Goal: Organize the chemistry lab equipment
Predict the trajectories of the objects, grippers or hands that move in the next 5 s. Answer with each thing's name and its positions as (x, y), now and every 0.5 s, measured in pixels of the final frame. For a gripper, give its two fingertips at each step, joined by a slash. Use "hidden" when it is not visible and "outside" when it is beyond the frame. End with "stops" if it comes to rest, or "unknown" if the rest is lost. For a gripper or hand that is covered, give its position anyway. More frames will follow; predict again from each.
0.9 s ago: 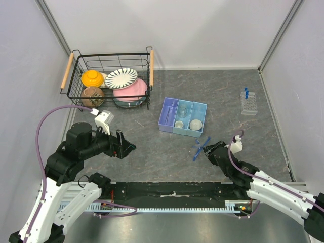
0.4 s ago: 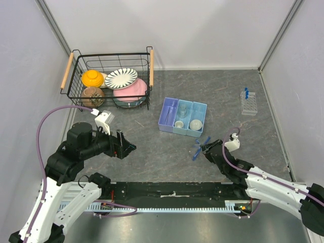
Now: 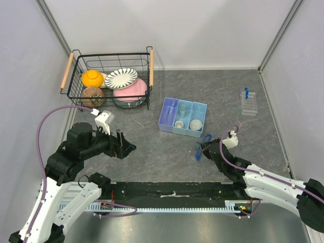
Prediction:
blue safety glasses: (202, 147) (198, 137) (191, 124) (180, 114) (171, 109) (170, 112) stops
robot's right gripper: (200, 144)/(200, 144) (200, 138)/(200, 138) (187, 119)/(187, 119) (176, 109)/(176, 109) (166, 105)/(166, 105) (168, 104)/(168, 104) (163, 108)/(163, 108) (165, 108)/(165, 108) (164, 110)/(168, 111) (165, 108)/(171, 110) (177, 91)/(194, 93)

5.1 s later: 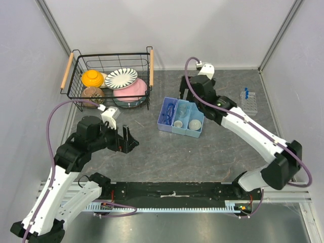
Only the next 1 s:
robot's left gripper: (124, 138)/(138, 142) (123, 120)/(140, 122) (116, 100)/(134, 101)
robot's right gripper: (182, 89)/(199, 91) (213, 86)/(233, 90) (219, 81)/(240, 85)

